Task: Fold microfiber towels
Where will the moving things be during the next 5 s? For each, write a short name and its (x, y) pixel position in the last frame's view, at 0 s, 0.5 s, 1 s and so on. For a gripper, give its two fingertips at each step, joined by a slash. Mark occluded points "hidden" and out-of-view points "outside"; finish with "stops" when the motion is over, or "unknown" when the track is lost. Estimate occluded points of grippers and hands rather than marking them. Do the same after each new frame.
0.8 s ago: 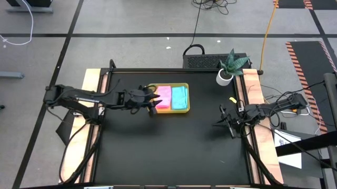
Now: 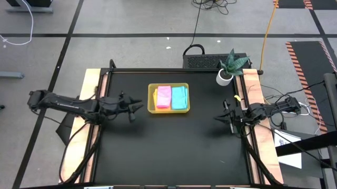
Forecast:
left gripper: (144, 105)/(142, 100) (140, 107)/(139, 104) (137, 110)/(136, 108) (134, 112)/(134, 111) stops
right gripper: (213, 118)/(213, 119) (213, 118)/(213, 119) (213, 118)/(213, 119) (212, 118)/(212, 118) (212, 113)/(212, 114) (211, 109)/(211, 110) (211, 107)/(211, 108) (211, 107)/(211, 108) (211, 109)/(211, 109) stops

